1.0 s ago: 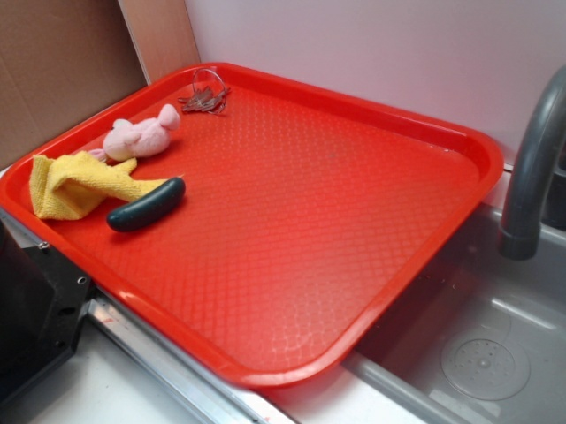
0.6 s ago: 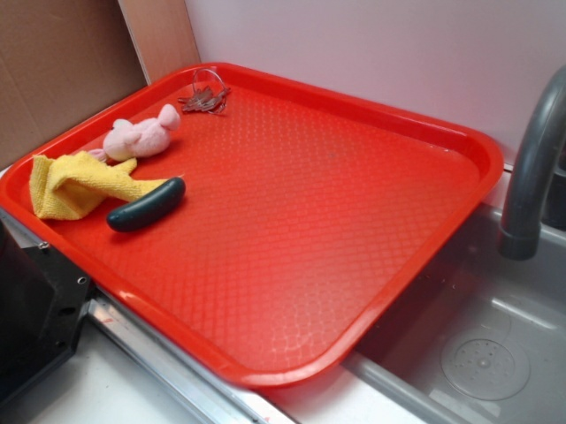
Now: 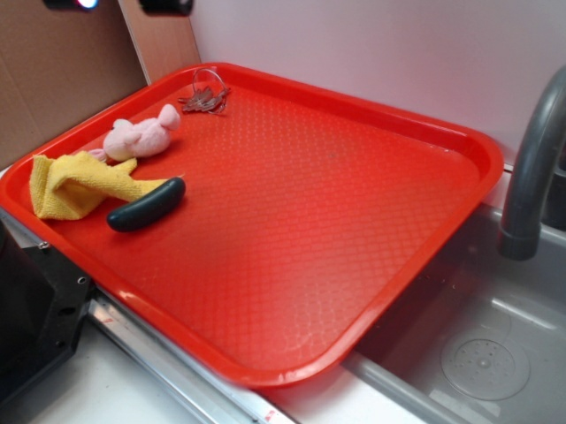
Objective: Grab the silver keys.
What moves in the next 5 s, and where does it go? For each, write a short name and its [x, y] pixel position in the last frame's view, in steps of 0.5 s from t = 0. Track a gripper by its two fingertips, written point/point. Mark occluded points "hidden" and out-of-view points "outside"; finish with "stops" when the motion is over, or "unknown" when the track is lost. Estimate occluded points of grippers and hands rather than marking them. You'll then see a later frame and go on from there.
silver keys on ring: [205, 95] [205, 95] [205, 95] [205, 95] [205, 95] [205, 95] [205, 95] [205, 96] [203, 96] [198, 91] [189, 68]
robot's right gripper: [98, 12]/[175, 14] [121, 30]/[192, 21] [123, 42]/[187, 28] [123, 41]/[187, 26] [171, 83]/[227, 63] [179, 91]/[234, 73] [188, 96]/[242, 77] [195, 105]/[236, 91] [195, 104]/[211, 98] [193, 102]/[207, 98] [190, 48]/[206, 43]

